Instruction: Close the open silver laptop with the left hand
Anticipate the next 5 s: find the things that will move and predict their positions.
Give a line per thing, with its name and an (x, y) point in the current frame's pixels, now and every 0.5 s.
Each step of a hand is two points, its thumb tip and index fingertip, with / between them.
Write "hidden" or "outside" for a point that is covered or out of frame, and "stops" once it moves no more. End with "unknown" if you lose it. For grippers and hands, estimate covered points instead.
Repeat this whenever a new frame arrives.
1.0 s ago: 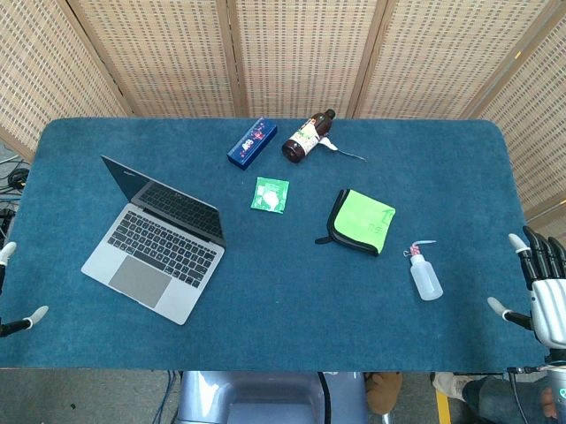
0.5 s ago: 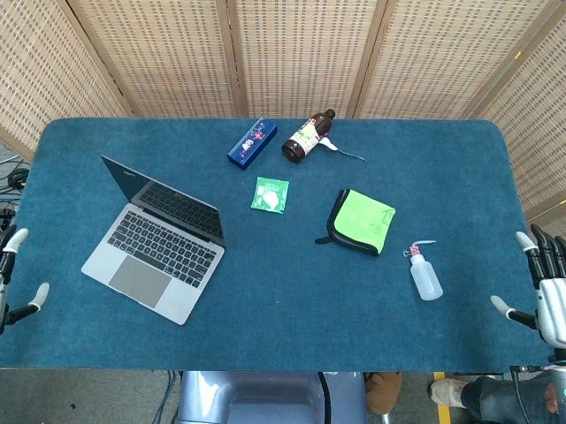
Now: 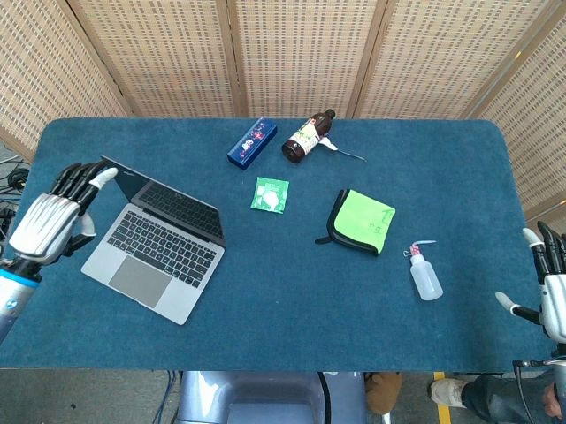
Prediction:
silver laptop: (159, 242) (159, 242) (159, 242) (159, 242) (156, 246) (153, 251) (150, 256) (148, 258) (148, 259) stops
left robot hand: (86, 216)/(115, 170) (143, 185)/(173, 164) (170, 191)/(195, 175) (168, 195)/(194, 182) (156, 208)/(184, 196) (143, 226)/(172, 214) (132, 246)/(163, 233) (124, 263)/(157, 249) (121, 269)/(152, 251) (124, 280)/(152, 260) (122, 289)/(148, 269)
right robot hand: (498, 294)/(524, 231) (501, 291)/(530, 228) stops

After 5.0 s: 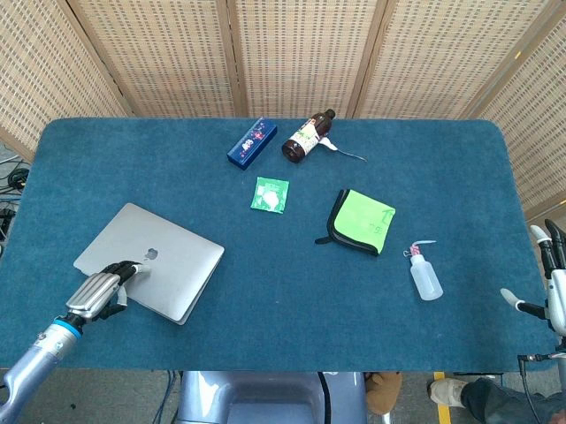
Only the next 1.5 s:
robot's left hand: (131, 283) (130, 289) (131, 289) (113, 264)

